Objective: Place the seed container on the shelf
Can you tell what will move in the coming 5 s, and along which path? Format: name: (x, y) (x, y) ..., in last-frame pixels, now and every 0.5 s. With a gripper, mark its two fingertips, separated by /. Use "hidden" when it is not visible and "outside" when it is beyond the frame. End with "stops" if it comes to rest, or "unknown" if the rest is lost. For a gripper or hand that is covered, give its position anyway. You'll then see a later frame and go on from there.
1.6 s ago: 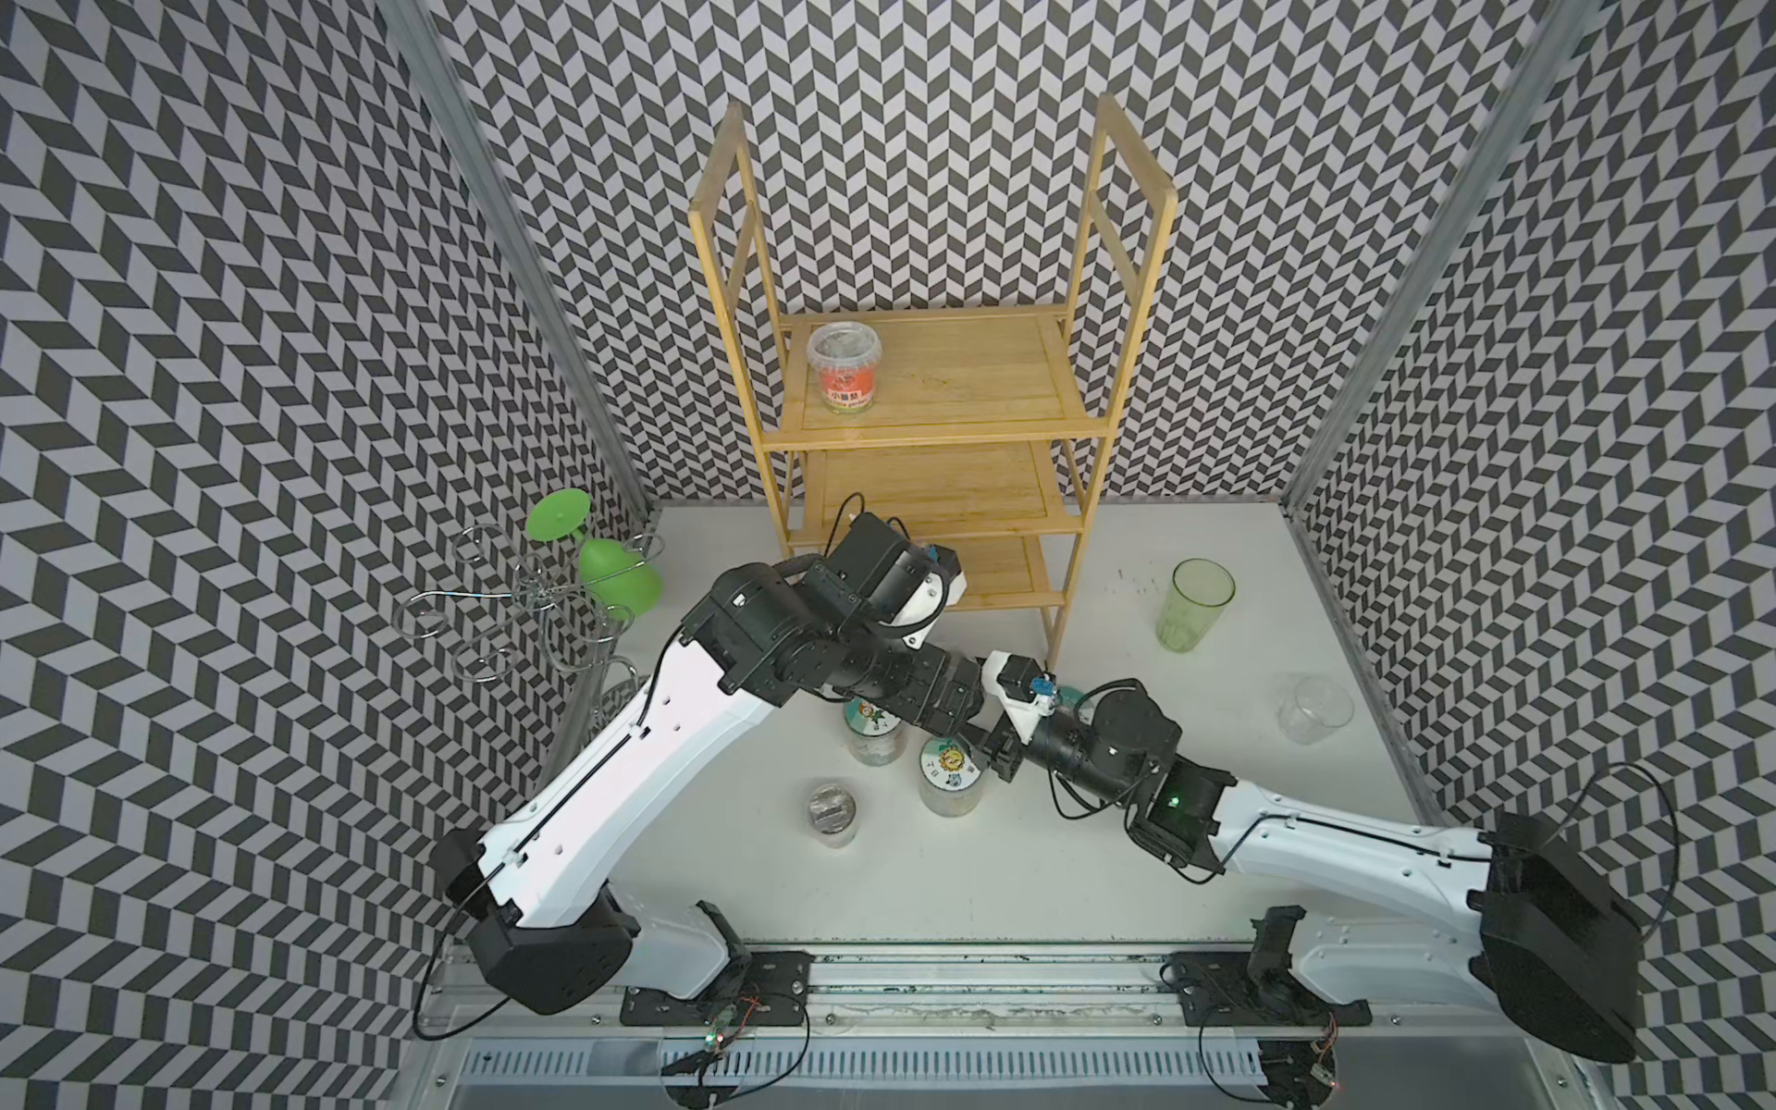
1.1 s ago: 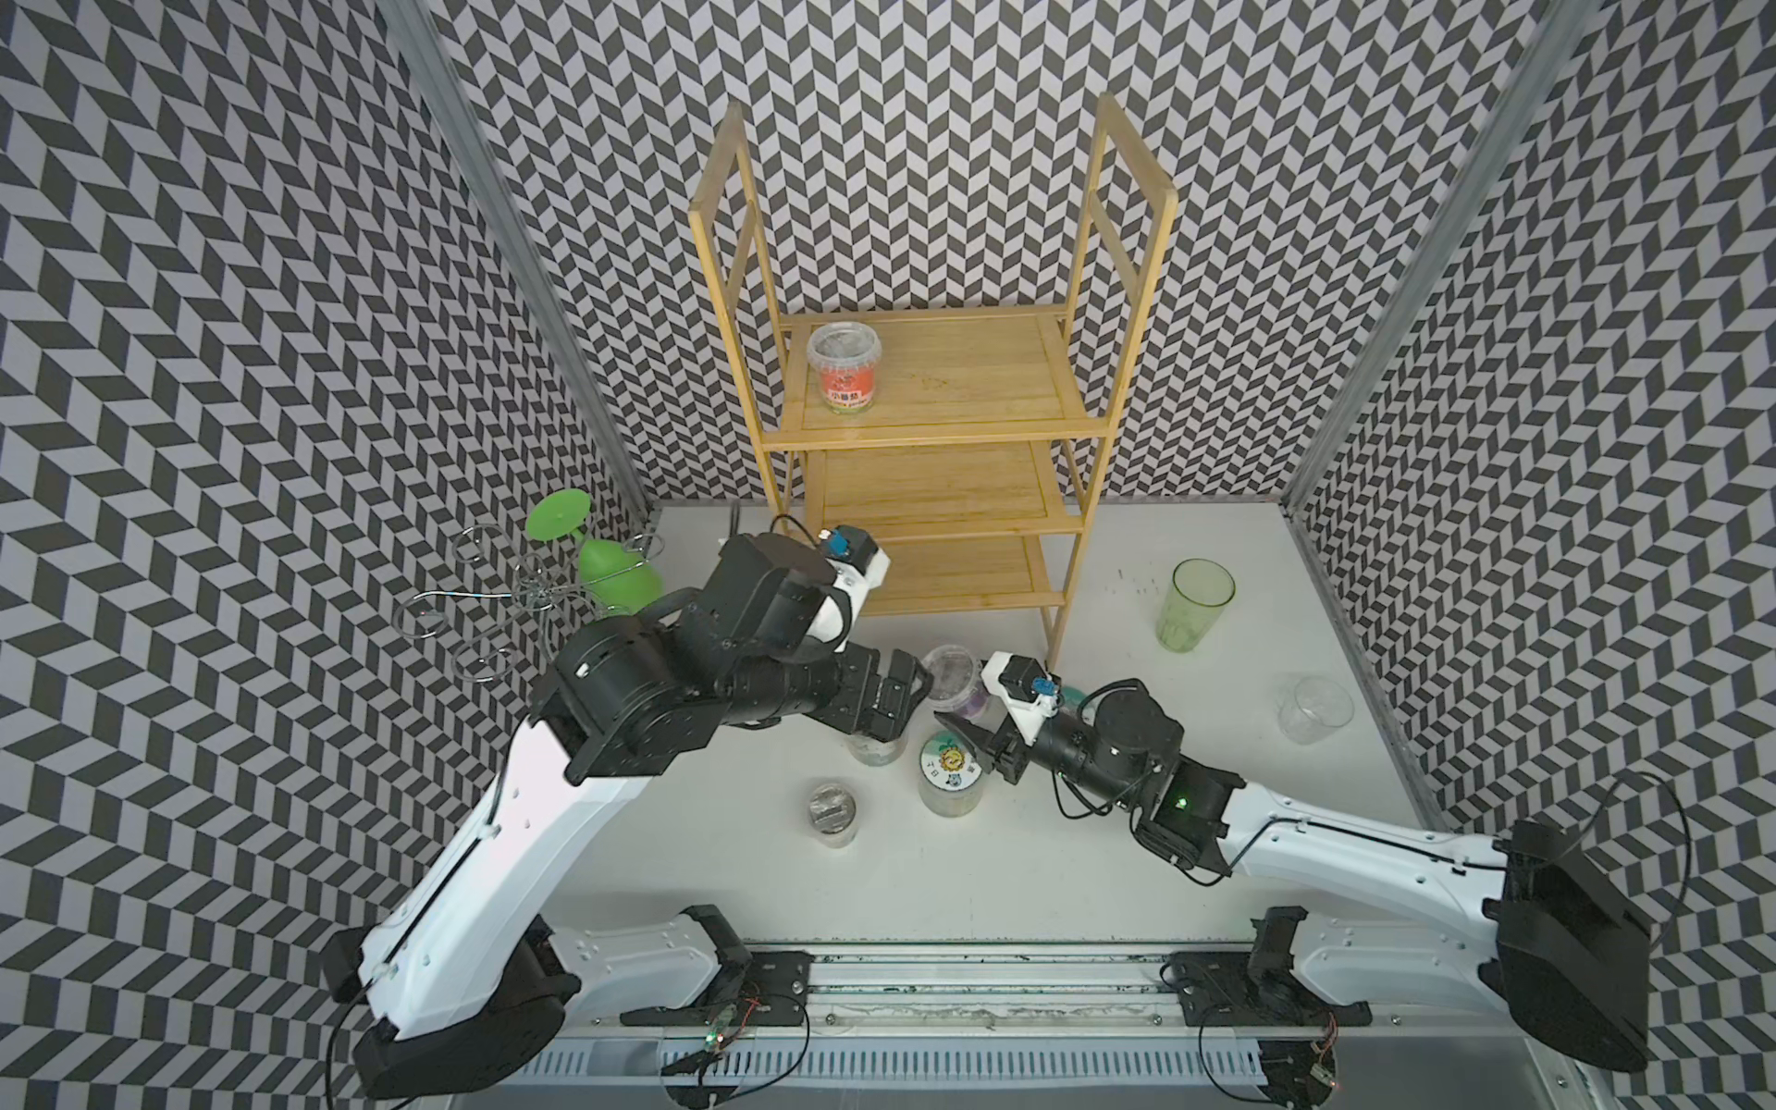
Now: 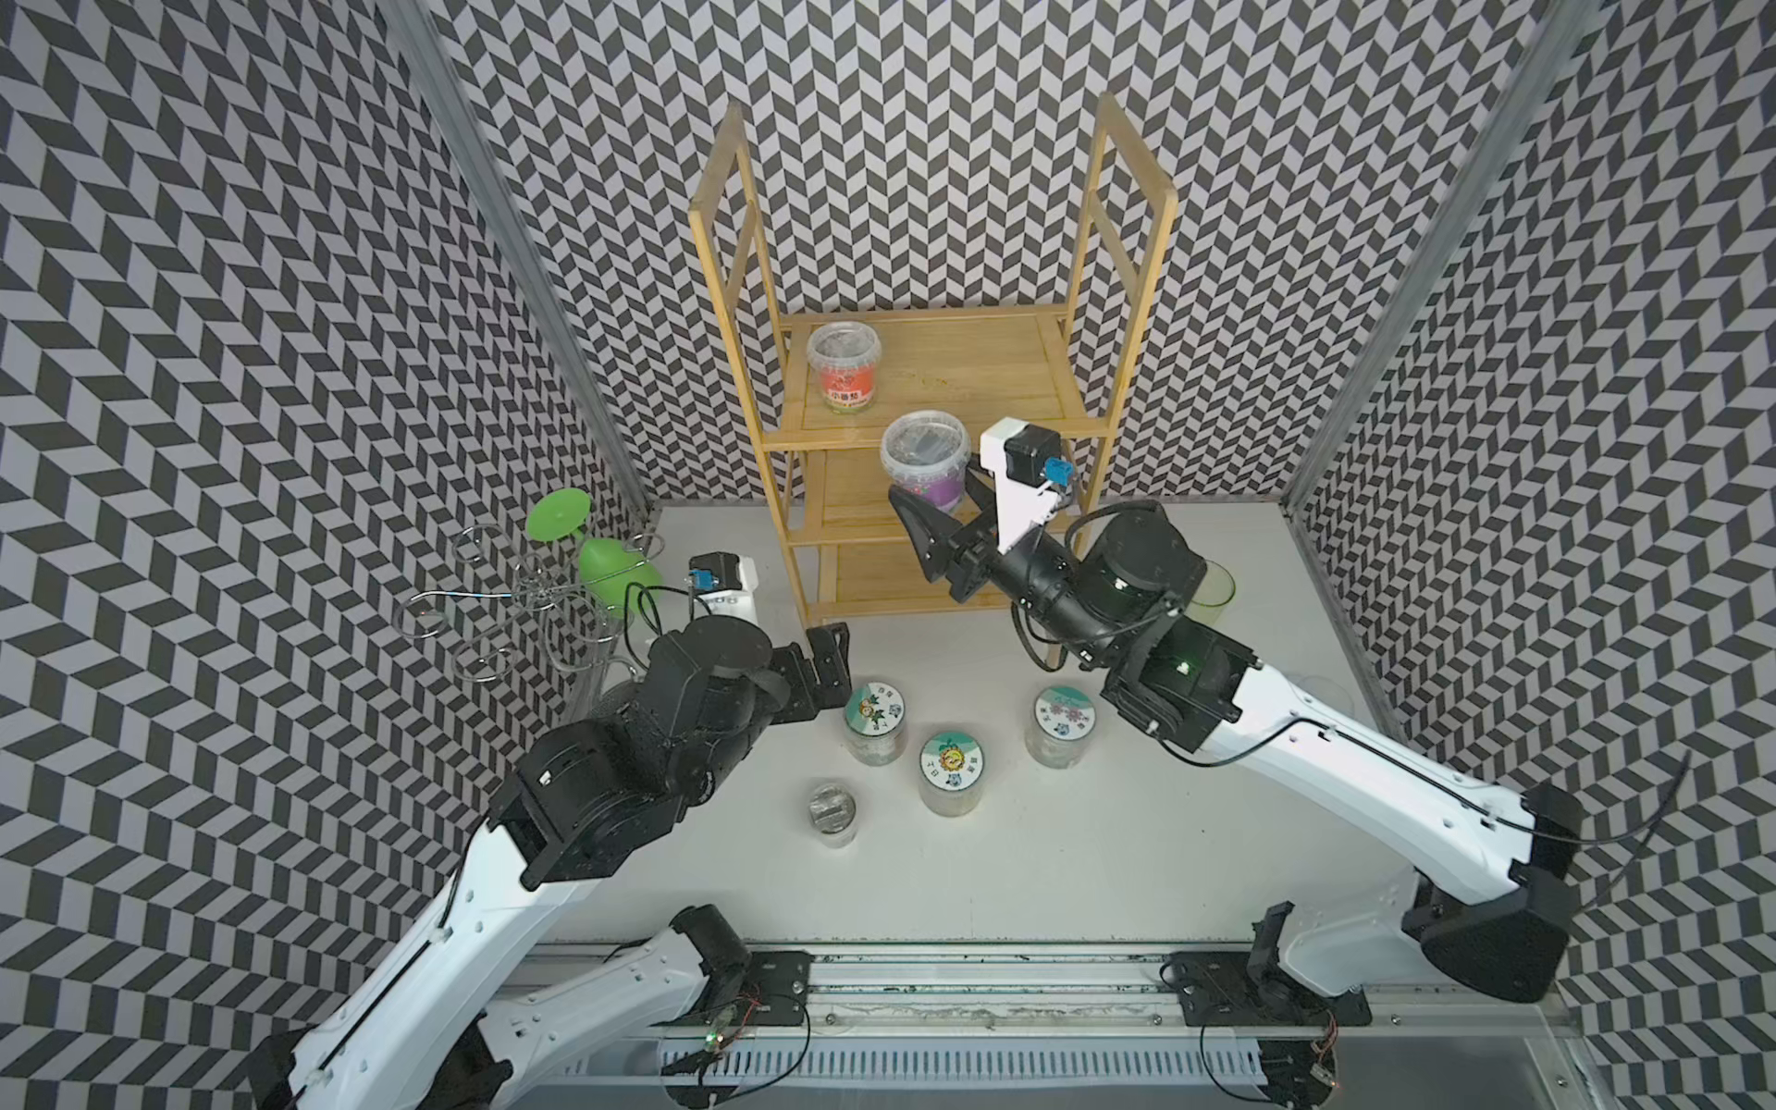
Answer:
clear seed container with purple label: (927, 461) (925, 413) (922, 366) (919, 358) (919, 366) stops
robot's right gripper: (896, 488)/(947, 452) (879, 375)/(938, 354) (890, 358)/(948, 345) (890, 363)/(948, 351) (891, 362)/(952, 350) (903, 367)/(970, 355) (914, 368)/(981, 356) (911, 361)/(977, 350) (907, 362)/(978, 350) (911, 370)/(987, 355) (898, 377)/(971, 359)

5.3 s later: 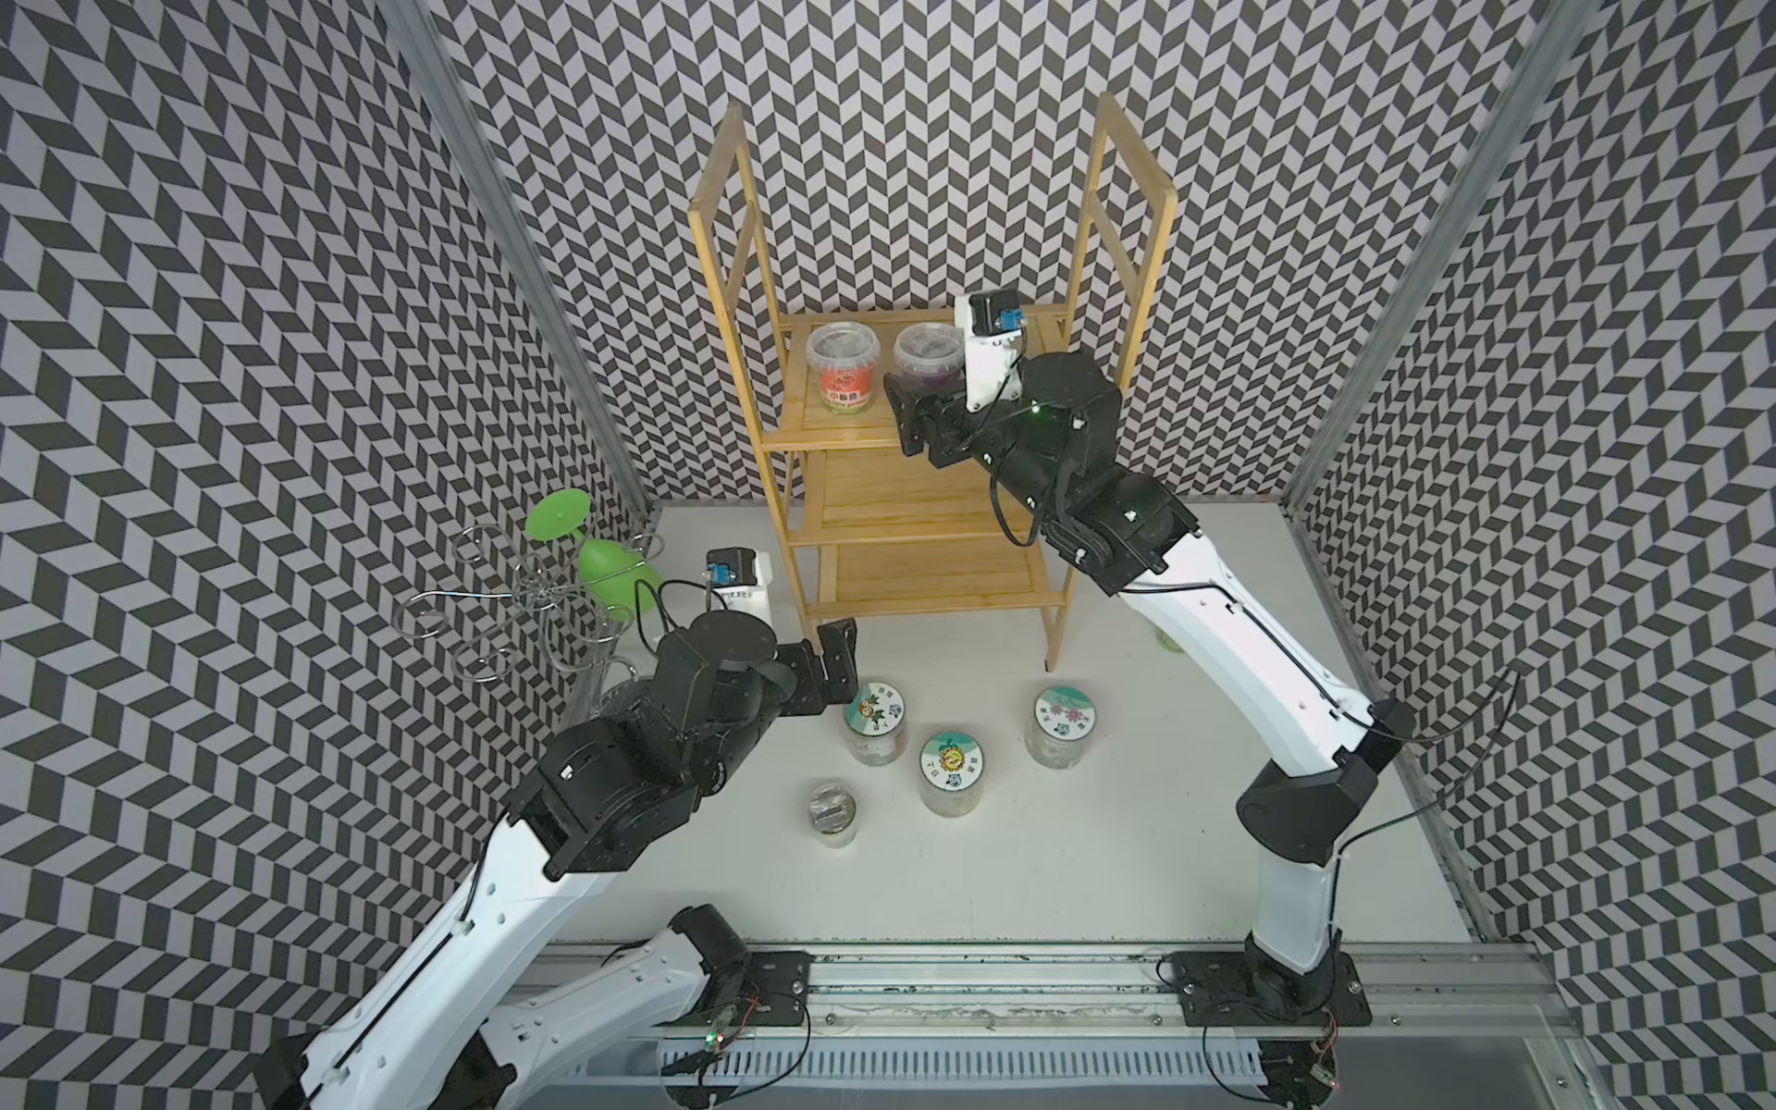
robot's left gripper: (762, 632)/(850, 624) (762, 632)/(850, 624) (762, 632)/(850, 624) (760, 636)/(848, 629) (762, 688)/(845, 685) (776, 817)/(853, 813) (798, 827)/(877, 821) (795, 834)/(871, 830) stops
robot's right gripper: (886, 380)/(957, 361) (898, 380)/(974, 361) (932, 409)/(1010, 388) (994, 515)/(1071, 469) (1056, 651)/(1126, 603) (1066, 689)/(1134, 650) (1074, 710)/(1140, 673) stops

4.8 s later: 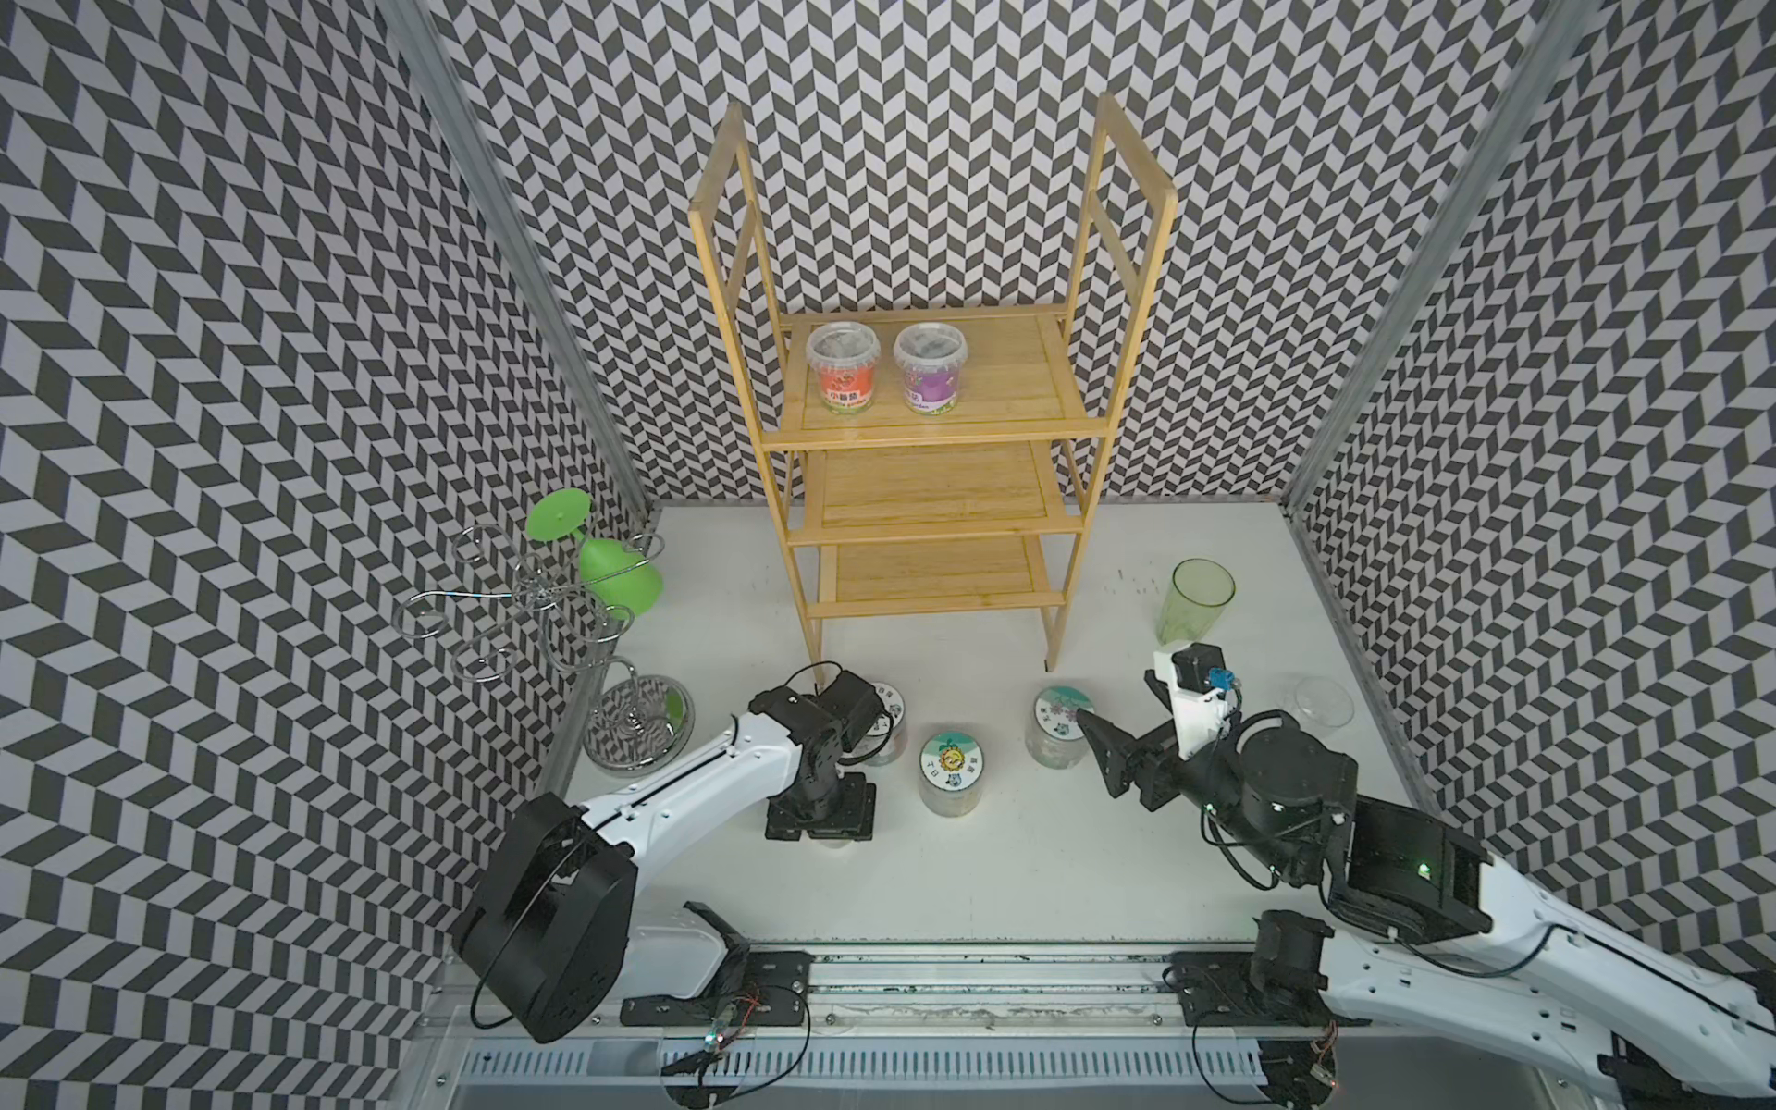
clear seed container with dark label: (833, 813) (833, 813) (833, 809) (833, 808) (834, 806) (839, 802) (843, 800) (847, 780) (858, 759) (876, 759) (897, 732)
robot's left gripper: (802, 836)/(862, 837) (807, 826)/(861, 828) (811, 820)/(860, 823) (810, 823)/(859, 827) (805, 815)/(869, 821) (812, 799)/(872, 805) (817, 798)/(870, 804) (813, 787)/(867, 794) (827, 762)/(883, 766) (846, 761)/(902, 763) (869, 733)/(924, 735)
robot's right gripper: (1078, 715)/(1143, 678) (1076, 715)/(1141, 678) (1075, 715)/(1140, 678) (1075, 715)/(1140, 678) (1070, 713)/(1135, 676) (1071, 713)/(1136, 676) (1071, 712)/(1136, 676) (1071, 714)/(1135, 675) (1055, 727)/(1114, 675) (1040, 754)/(1089, 692) (1008, 775)/(1048, 703)

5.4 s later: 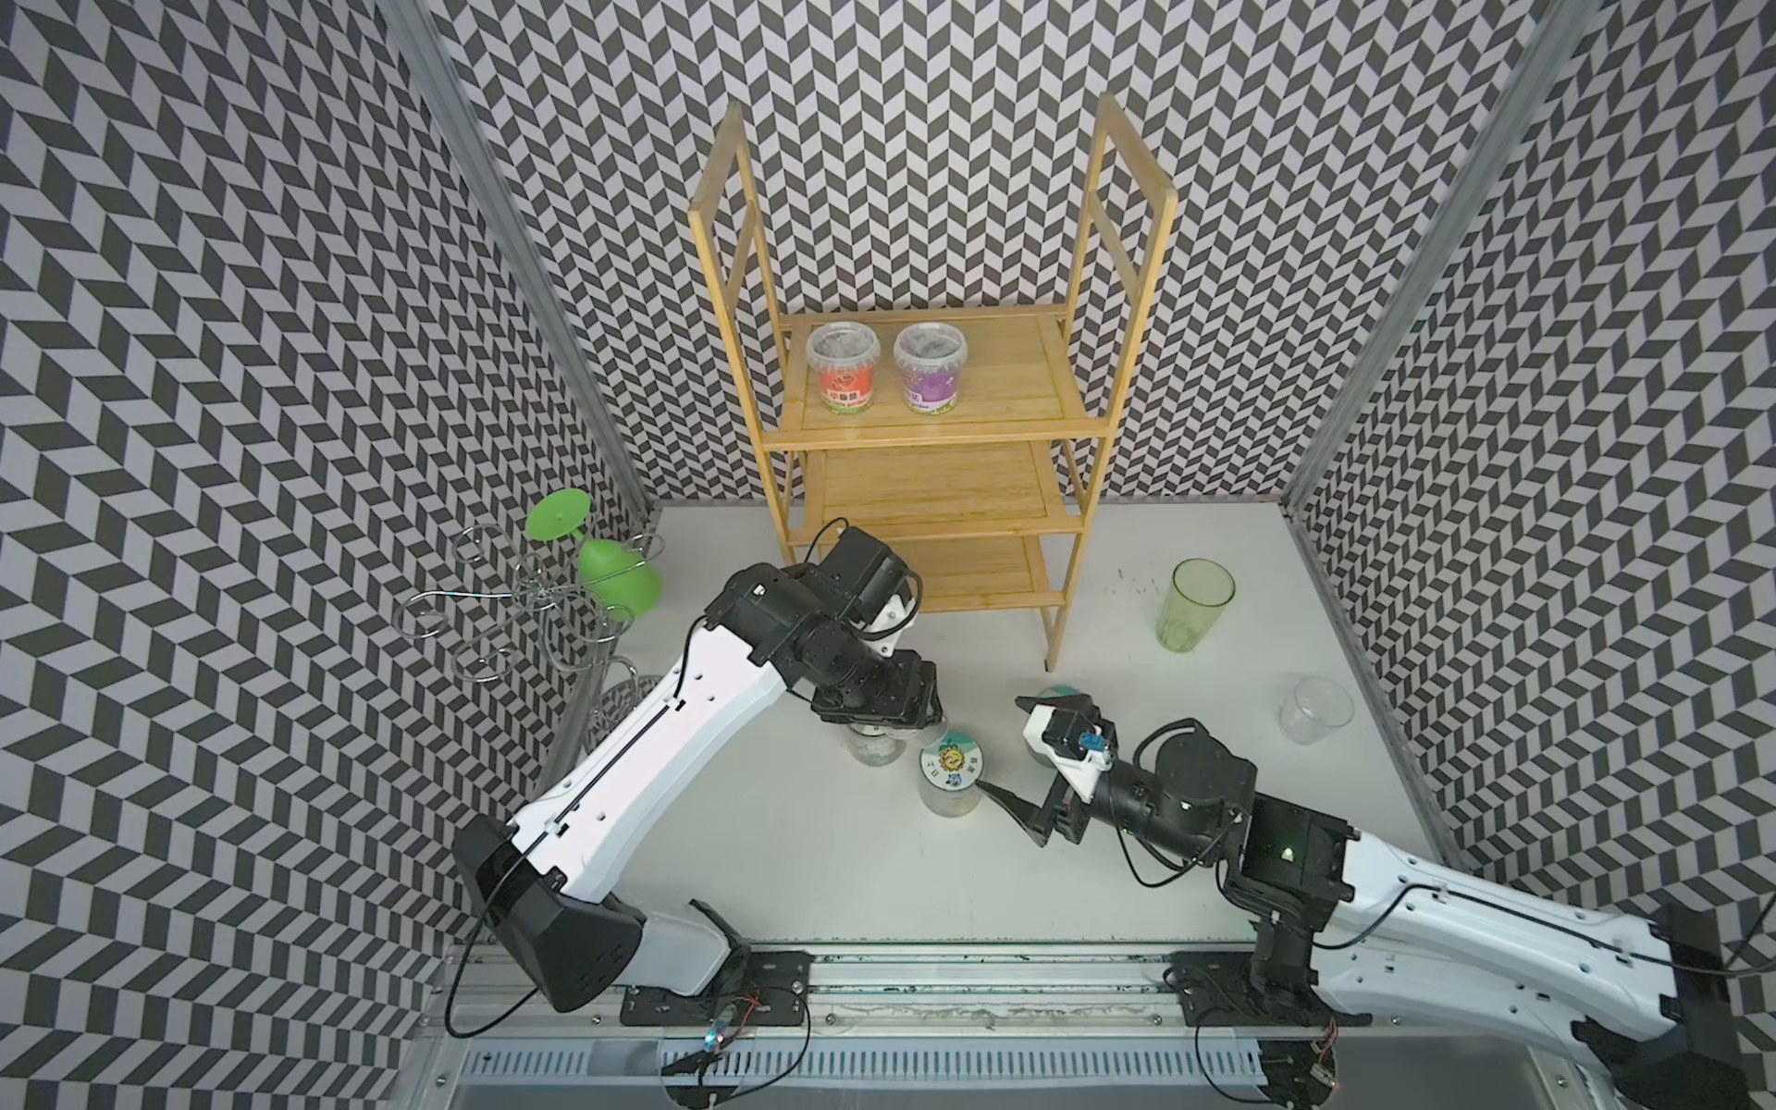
robot's right gripper: (977, 787)/(1014, 708) (943, 778)/(986, 697) (928, 772)/(973, 695) (918, 761)/(966, 686) (914, 749)/(956, 683) (913, 740)/(956, 674) (913, 742)/(957, 675) (915, 736)/(952, 679) (917, 731)/(948, 683) (916, 725)/(947, 677) (913, 715)/(944, 666)

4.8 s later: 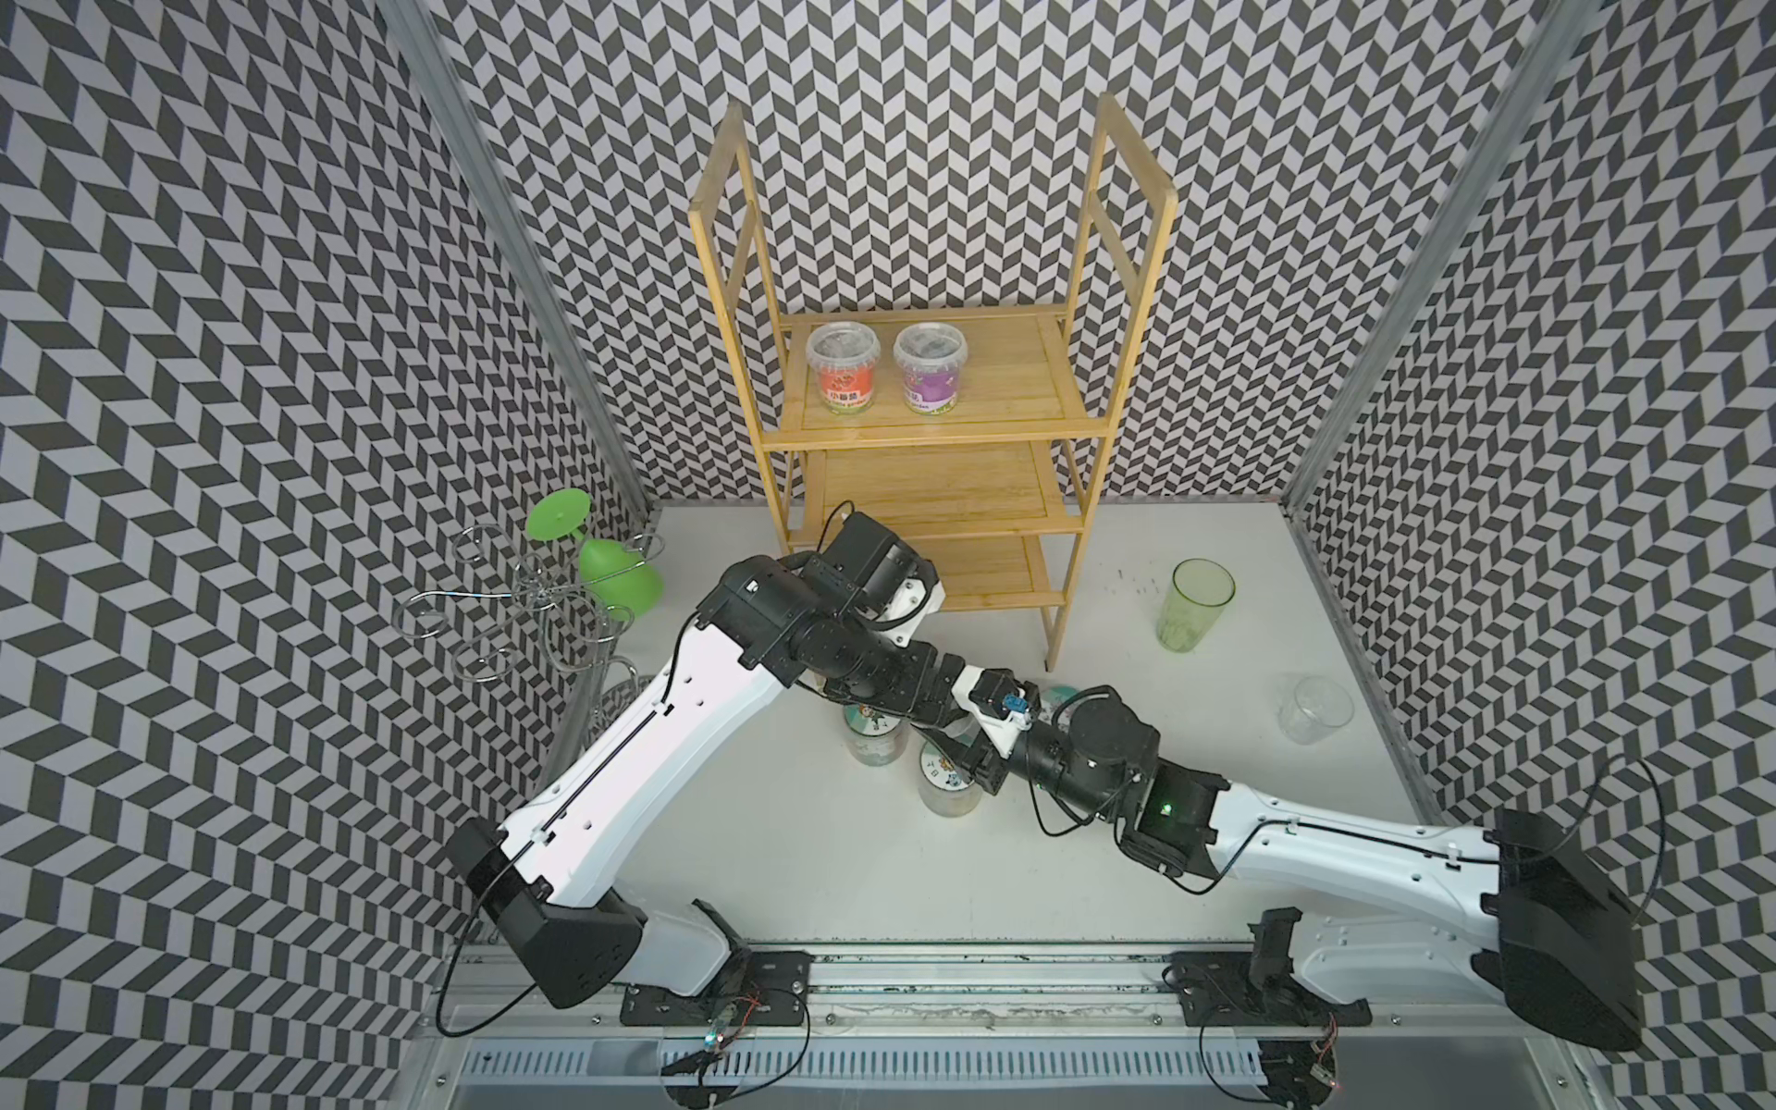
clear seed container with dark label: (943, 708) (943, 702) (945, 702) (965, 659) (993, 540) (1001, 430) (1012, 357) stops
robot's left gripper: (898, 696)/(970, 713) (906, 698)/(974, 721) (872, 670)/(942, 687) (782, 641)/(861, 643) (757, 656)/(836, 645) stops
robot's right gripper: (915, 721)/(945, 672) (917, 712)/(948, 665) (927, 728)/(957, 683) (946, 695)/(981, 648) (962, 565)/(1010, 526) (956, 434)/(1019, 414) (975, 358)/(1040, 350) (983, 335)/(1047, 330) (988, 341)/(1049, 337) stops

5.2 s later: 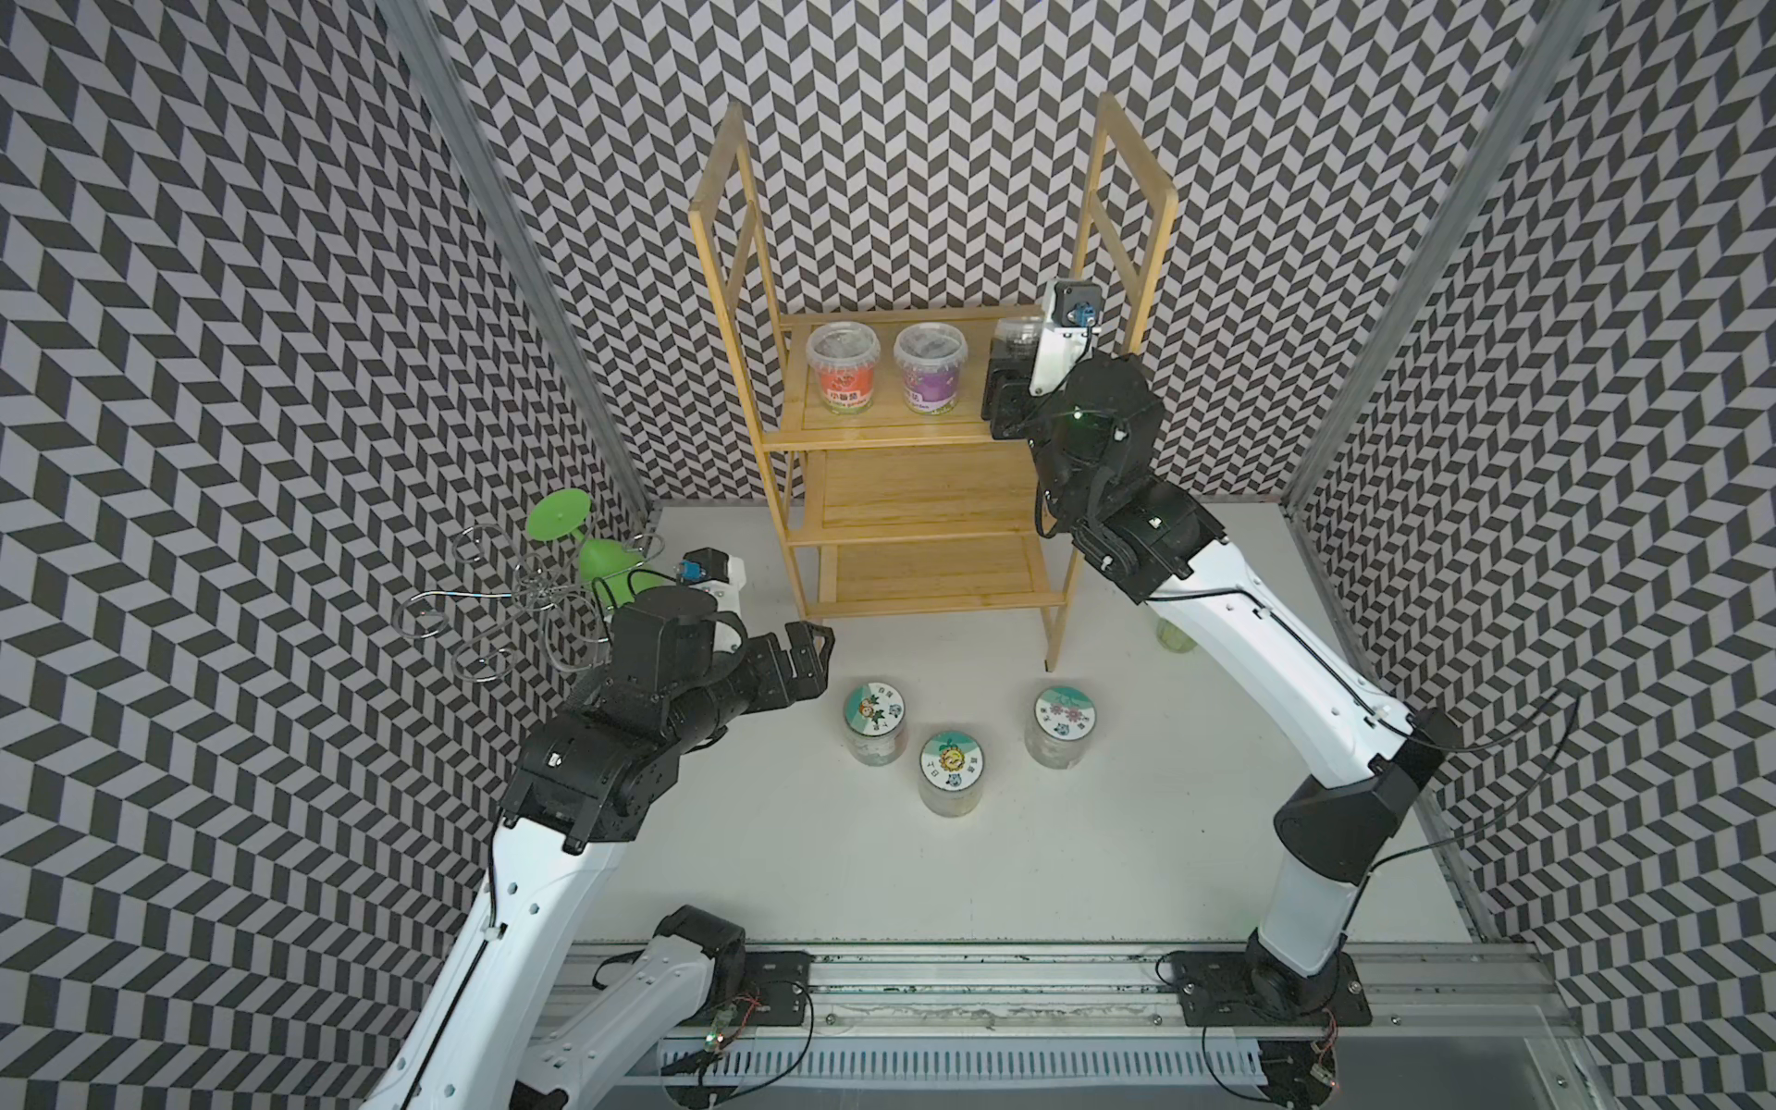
robot's left gripper: (753, 650)/(829, 635) (753, 650)/(829, 635) (754, 649)/(831, 634) (754, 649)/(831, 634) (756, 649)/(833, 635) (756, 649)/(832, 635) (755, 649)/(832, 634) (751, 647)/(830, 634) (745, 648)/(826, 637) (756, 697)/(832, 691) (798, 751)/(868, 751)
robot's right gripper: (995, 342)/(1060, 340) (991, 349)/(1057, 347) (992, 353)/(1063, 351) (993, 360)/(1068, 356) (982, 367)/(1056, 360) (975, 376)/(1050, 366) (984, 402)/(1061, 388) (990, 456)/(1068, 431) (1015, 574)/(1092, 532) (1033, 687)/(1101, 648) (1069, 709)/(1136, 687)

